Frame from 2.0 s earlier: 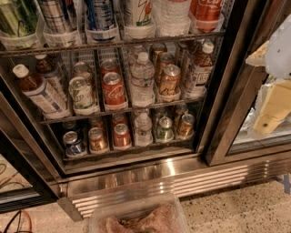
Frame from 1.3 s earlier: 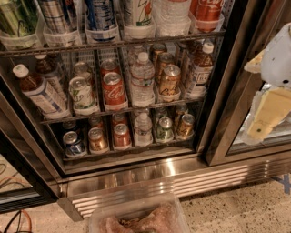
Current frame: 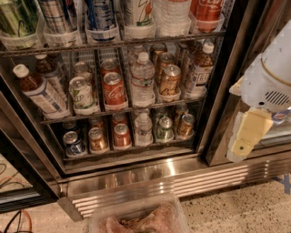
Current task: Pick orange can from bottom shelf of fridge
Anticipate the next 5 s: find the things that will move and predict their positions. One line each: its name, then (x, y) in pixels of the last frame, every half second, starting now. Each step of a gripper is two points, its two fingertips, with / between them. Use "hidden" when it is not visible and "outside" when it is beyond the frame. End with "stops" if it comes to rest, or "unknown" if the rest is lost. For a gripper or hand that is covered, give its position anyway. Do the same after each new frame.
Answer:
robot gripper: (233, 159)/(230, 91) (214, 186)/(214, 118) (196, 213)/(198, 145) (187, 216)/(193, 149) (165, 225)/(180, 166) (153, 226)/(172, 171) (149, 225)/(169, 171) (135, 224)/(161, 176) (122, 223)/(152, 180) (119, 219)/(149, 179) (111, 213)/(142, 177)

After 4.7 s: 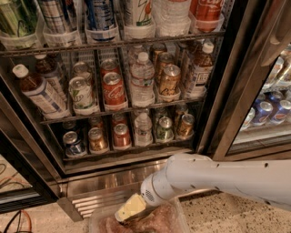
robot gripper: (117, 218)/(148, 178) (107, 210)/(138, 177) (95, 198)/(127, 169) (91, 196)/(123, 166) (83, 189)/(118, 160) (76, 184)/(115, 154) (75, 183)/(115, 154) (76, 177)/(117, 151) (75, 173)/(116, 148) (75, 170)/(115, 145) (76, 166)/(114, 143)

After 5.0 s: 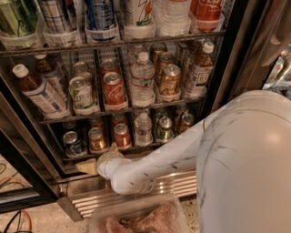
robot gripper: (76, 166)/(114, 143) (78, 164)/(114, 143) (80, 157)/(113, 138) (82, 147)/(111, 132) (84, 143)/(110, 130) (85, 142)/(110, 131) (87, 141)/(109, 131) (88, 141)/(110, 131) stops

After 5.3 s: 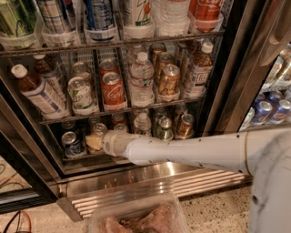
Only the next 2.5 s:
orange can: (97, 138) (96, 139) (96, 141) (98, 149) (102, 164) (105, 174)
orange can: (96, 128) (96, 131) (96, 134) (96, 137) (97, 139) (97, 141)
robot gripper: (86, 140)/(106, 132) (86, 139)/(105, 131) (86, 142)/(104, 133) (87, 149)/(105, 140) (92, 163)/(109, 155) (95, 173)/(112, 164)

